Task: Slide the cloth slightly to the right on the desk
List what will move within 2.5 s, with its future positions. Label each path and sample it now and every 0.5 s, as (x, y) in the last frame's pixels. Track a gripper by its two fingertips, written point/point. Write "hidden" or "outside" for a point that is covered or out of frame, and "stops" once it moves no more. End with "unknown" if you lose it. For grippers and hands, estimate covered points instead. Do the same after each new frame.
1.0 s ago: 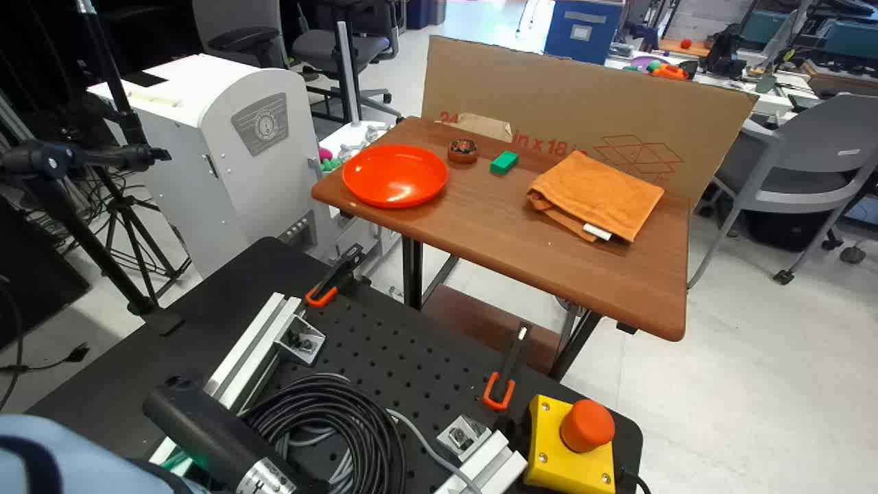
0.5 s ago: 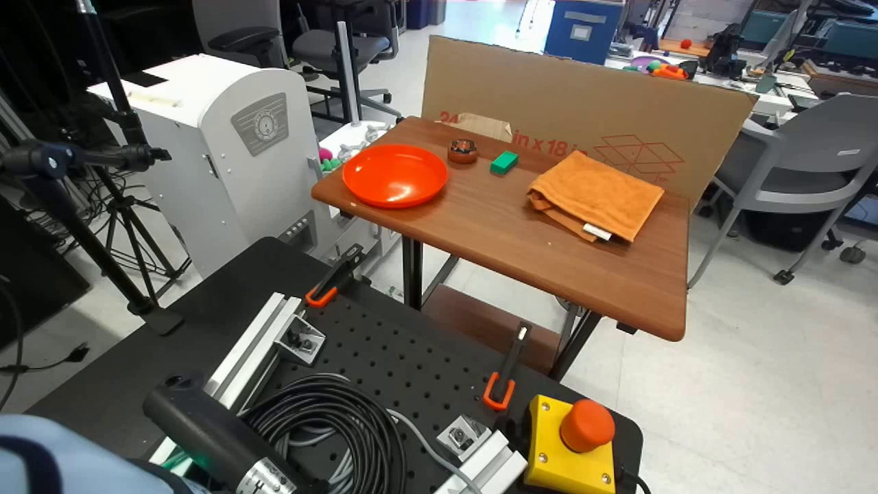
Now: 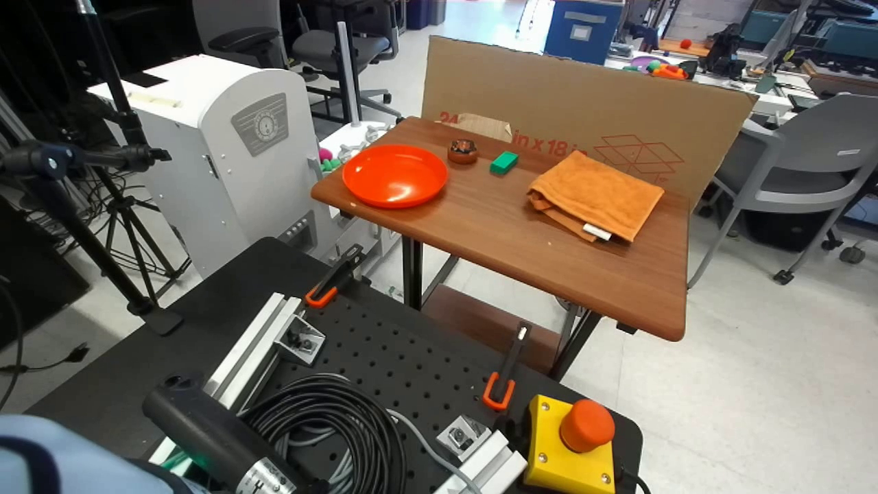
orange folded cloth: (594, 196) (594, 196) (594, 196) (594, 196) (595, 201) (602, 224)
gripper: outside (660, 56)/(583, 45) (633, 120)/(579, 103) (618, 167)/(573, 148) (607, 200)/(565, 180) (615, 217)/(565, 201)

